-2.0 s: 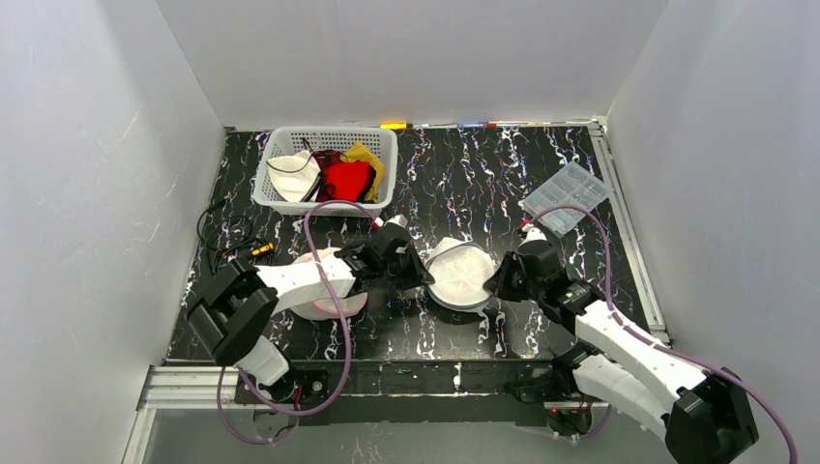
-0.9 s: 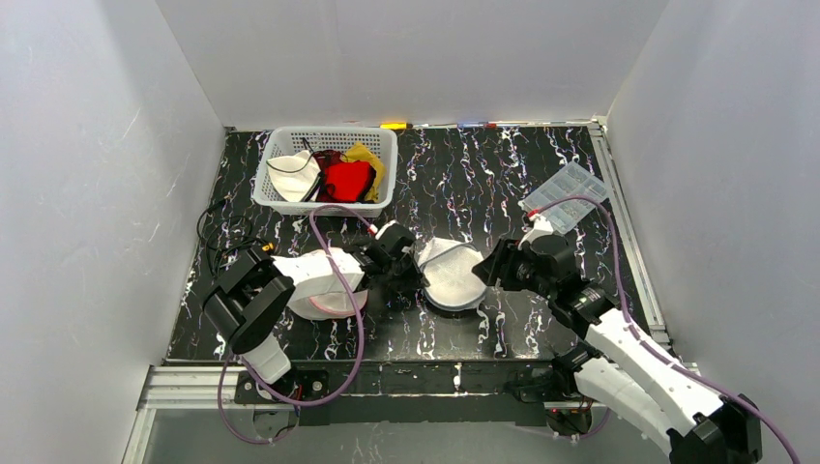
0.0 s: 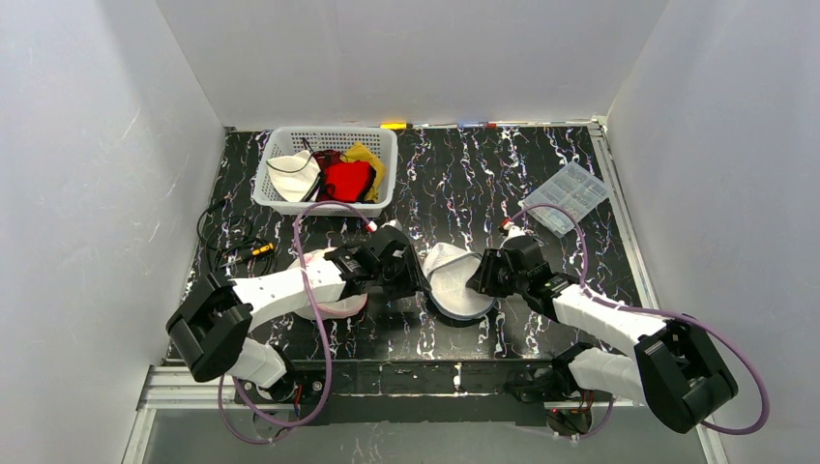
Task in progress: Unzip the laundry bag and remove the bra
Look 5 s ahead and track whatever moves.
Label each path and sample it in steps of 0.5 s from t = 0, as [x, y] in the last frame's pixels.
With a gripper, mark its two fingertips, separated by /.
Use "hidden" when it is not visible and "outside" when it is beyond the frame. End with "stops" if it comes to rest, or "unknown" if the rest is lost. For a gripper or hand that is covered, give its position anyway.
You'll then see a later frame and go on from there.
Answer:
grey-trimmed white mesh laundry bag: [459, 283] [460, 283] [457, 284] [457, 283] [456, 283] [456, 283] [457, 283] [458, 275] [464, 227] [466, 196] [467, 169]
robot's left gripper: [416, 292]/[429, 287] [443, 287]/[444, 287] [436, 289]/[437, 289] [432, 289]/[433, 289] [423, 284]/[426, 283] [414, 296]/[417, 295] [414, 296]/[417, 295] [410, 295]/[412, 294] [395, 289]/[398, 288] [380, 287]/[384, 286] [372, 291]/[376, 290]
robot's right gripper: [468, 282]/[476, 284] [468, 283]/[477, 284] [469, 285]/[478, 286] [473, 267]/[495, 268] [477, 288]/[503, 294] [470, 293]/[492, 302] [478, 298]/[484, 301] [482, 288]/[482, 288] [483, 238]/[483, 238] [489, 193]/[489, 193] [482, 188]/[482, 188]

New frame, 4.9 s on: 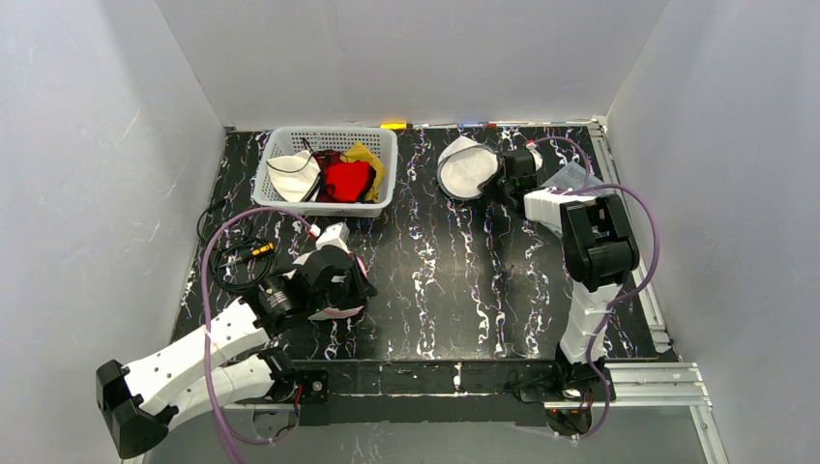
pink-trimmed white mesh laundry bag: [328, 283] [328, 283] [328, 283] [329, 284] [330, 284] [335, 283] [353, 279] [400, 264] [396, 286] stops
robot's left gripper: [373, 291]/[376, 290] [369, 293]/[373, 292] [352, 290]/[364, 288] [304, 293]/[336, 283] [308, 305]/[332, 289] [336, 290]/[338, 289] [359, 274]/[360, 273] [408, 257]/[409, 256] [395, 293]/[406, 285] [357, 302]/[382, 294] [365, 276]/[389, 270]
robot's right gripper: [482, 186]/[482, 186] [472, 181]/[491, 197] [464, 166]/[491, 179] [423, 237]/[451, 233] [420, 286]/[445, 278] [426, 282]/[451, 277] [428, 273]/[451, 269] [450, 262]/[473, 262] [446, 281]/[471, 280] [433, 291]/[458, 288] [422, 293]/[447, 286]

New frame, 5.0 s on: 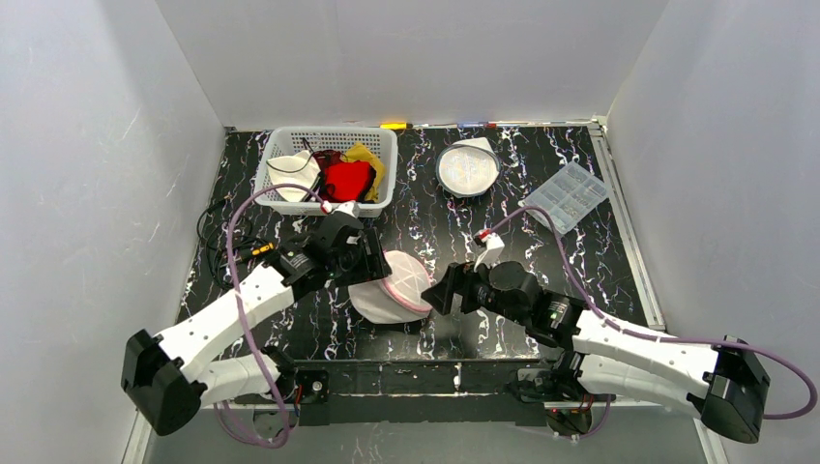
pink-trimmed white mesh laundry bag: [392, 287] [396, 290] [369, 256] [383, 244] [390, 246] [398, 249] [418, 261] [441, 269] [444, 279] [445, 281] [428, 261]
robot's left gripper: [366, 276]/[390, 271] [385, 279]/[386, 279] [371, 239]/[372, 238] [379, 228]/[380, 227] [387, 232]/[387, 231] [389, 234]/[390, 234] [370, 250]/[394, 242] [391, 257]/[413, 261] [407, 262]/[415, 267] [416, 266]/[416, 266] [403, 244]/[403, 244]
robot's right gripper: [423, 293]/[448, 285] [419, 290]/[442, 289] [422, 270]/[436, 282] [405, 259]/[413, 276] [402, 251]/[408, 266] [405, 248]/[406, 252] [433, 247]/[433, 247] [448, 276]/[448, 276] [455, 300]/[455, 300] [456, 303]/[456, 303] [454, 275]/[472, 251]

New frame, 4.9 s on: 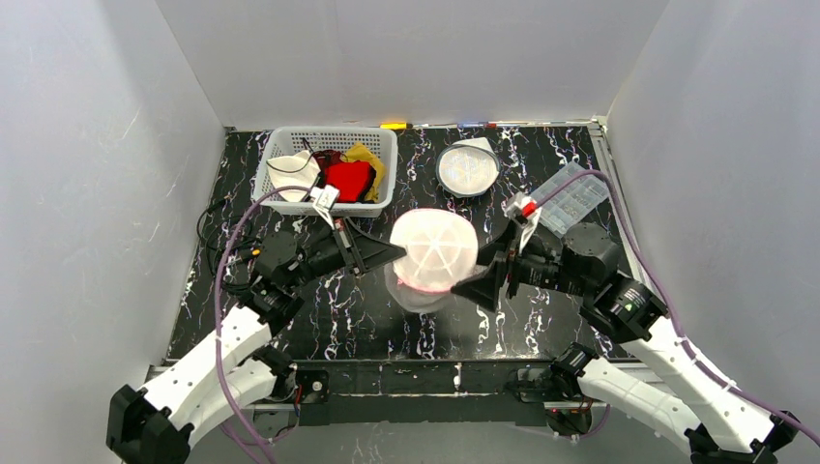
pink-trimmed white mesh laundry bag: [432, 259] [407, 271] [399, 269] [384, 259] [397, 273] [394, 278] [393, 282] stops
robot's left gripper: [405, 249]/[406, 249] [406, 254]/[408, 253] [385, 255]/[387, 254] [392, 227]/[394, 226] [391, 258]/[393, 257] [389, 259]/[391, 258] [384, 264]/[385, 262] [381, 262]/[382, 260] [385, 264]/[386, 262] stops
robot's right gripper: [452, 286]/[466, 258] [457, 260]/[483, 255] [456, 275]/[479, 273] [441, 260]/[463, 254] [435, 277]/[453, 270] [404, 287]/[418, 277] [396, 288]/[407, 280] [393, 298]/[403, 291] [392, 295]/[401, 289] [393, 292]/[400, 287] [397, 286]/[401, 283]

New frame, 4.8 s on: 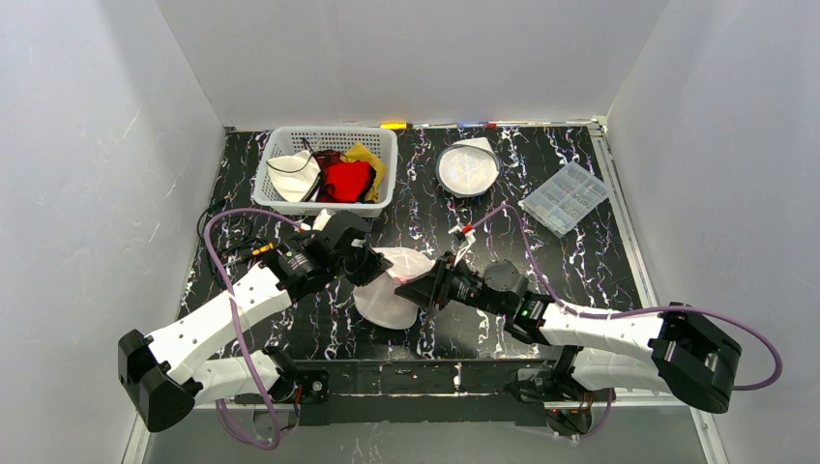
robot's right gripper: [396, 287]/[401, 284] [398, 283]/[402, 281] [404, 279]/[405, 279] [404, 279]/[404, 279] [413, 285]/[413, 285] [409, 293]/[419, 289] [404, 303]/[415, 296] [401, 298]/[408, 294] [405, 292]/[409, 289] [411, 287]/[415, 286] [413, 284]/[414, 284]

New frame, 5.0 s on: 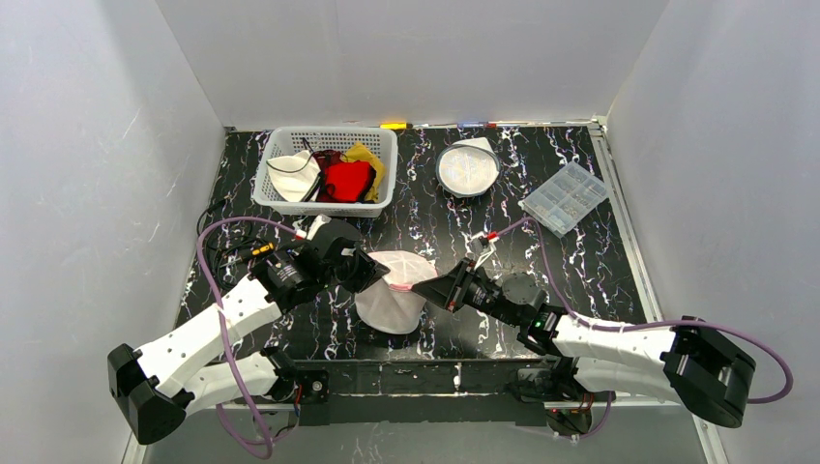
pink-trimmed white mesh laundry bag: [395, 291] [393, 292] [393, 292] [403, 287] [428, 274] [439, 272] [437, 273] [434, 275] [433, 275] [435, 274] [431, 266]
robot's left gripper: [386, 270]/[387, 268] [385, 272]/[386, 270] [385, 272]/[386, 270] [393, 272]/[394, 271] [424, 257]/[426, 256] [432, 261]/[444, 259] [392, 287]/[414, 273] [412, 294]/[426, 280] [418, 287]/[419, 286] [414, 286]/[415, 285] [448, 243]/[450, 243]
robot's right gripper: [413, 284]/[414, 284] [410, 289]/[412, 289] [408, 292]/[408, 292] [423, 284]/[423, 284] [457, 281]/[457, 281] [457, 292]/[457, 292] [446, 291]/[446, 291] [432, 303]/[432, 303] [433, 301]/[433, 301] [451, 299]/[451, 299] [447, 284]/[447, 284]

